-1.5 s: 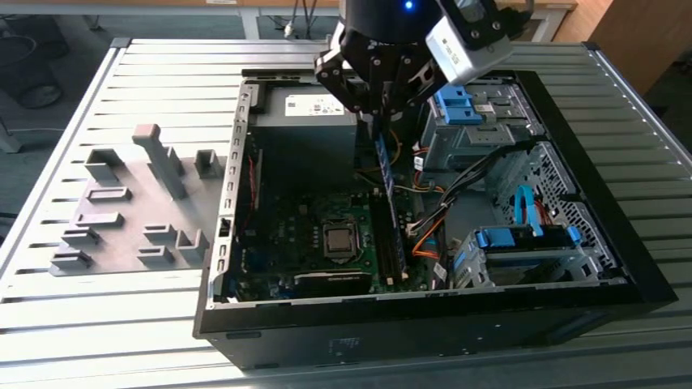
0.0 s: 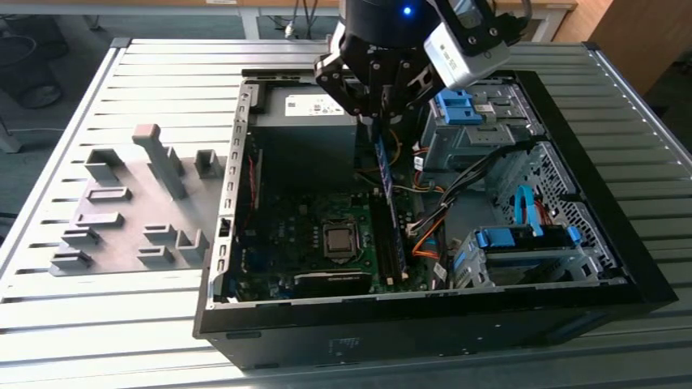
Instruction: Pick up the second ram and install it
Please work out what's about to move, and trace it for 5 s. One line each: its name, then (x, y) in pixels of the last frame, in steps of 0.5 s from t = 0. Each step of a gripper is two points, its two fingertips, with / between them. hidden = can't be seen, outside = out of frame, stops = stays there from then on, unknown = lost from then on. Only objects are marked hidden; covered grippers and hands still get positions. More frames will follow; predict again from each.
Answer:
blue RAM stick: (384, 165) (384, 166) (384, 167) (384, 168) (384, 168) (384, 173) (384, 179) (384, 186) (384, 191) stops
gripper: (377, 143)/(374, 144) (377, 144)/(374, 144) (377, 145)/(374, 145) (378, 147)/(375, 147) (378, 147)/(375, 147) (377, 151)/(374, 151) (378, 157)/(375, 157) (378, 164)/(375, 164) (378, 170)/(375, 171) (381, 175)/(378, 175) (381, 177)/(378, 177)

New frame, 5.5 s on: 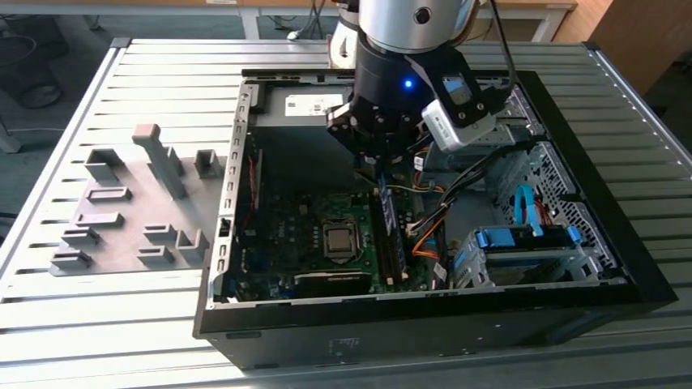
blue RAM stick: (386, 199) (386, 200) (386, 201) (386, 202) (387, 207) (389, 210) (389, 212) stops
gripper: (381, 177)/(377, 177) (380, 178)/(377, 178) (379, 179)/(376, 179) (380, 181)/(377, 181) (381, 185)/(378, 185) (383, 189)/(380, 189) (383, 192)/(380, 192) (383, 192)/(380, 192) stops

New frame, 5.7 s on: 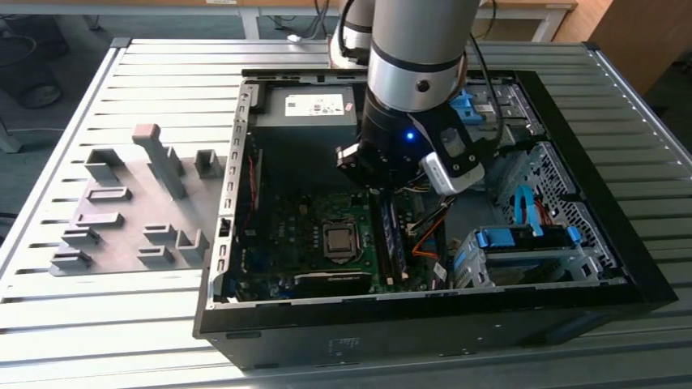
gripper: (384, 203)/(381, 203) (384, 206)/(381, 206) (383, 210)/(381, 210) (383, 213)/(380, 213) (382, 216)/(380, 216) stops

